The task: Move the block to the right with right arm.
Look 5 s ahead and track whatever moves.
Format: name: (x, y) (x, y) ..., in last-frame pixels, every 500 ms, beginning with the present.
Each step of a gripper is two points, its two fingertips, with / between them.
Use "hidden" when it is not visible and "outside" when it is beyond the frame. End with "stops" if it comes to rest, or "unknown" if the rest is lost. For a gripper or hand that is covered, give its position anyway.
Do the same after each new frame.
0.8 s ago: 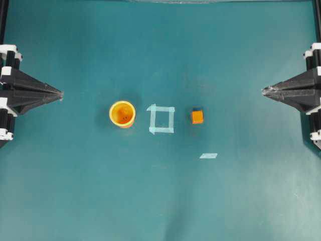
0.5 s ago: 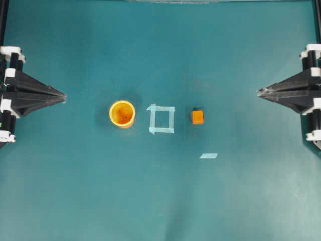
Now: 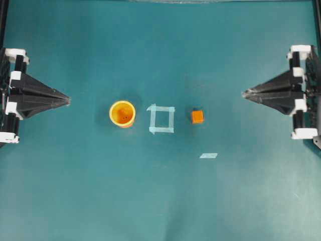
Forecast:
orange block: (197, 117) (197, 117) (197, 117) (197, 117) (198, 117) (194, 112) (196, 105) (219, 99) (268, 96) (299, 99) (312, 102)
left gripper: (70, 99)/(70, 102) (64, 99)/(64, 102) (63, 99)/(63, 102) (62, 98)/(62, 102) (61, 98)/(61, 101) (60, 98)/(60, 101) stops
right gripper: (242, 93)/(242, 96) (217, 78)/(214, 96) (210, 88)/(208, 106) (203, 98)/(202, 115) (196, 108)/(196, 125) (193, 104)/(193, 120) (195, 97)/(194, 113) (219, 91)/(218, 107) (267, 88)/(266, 105) outside outside

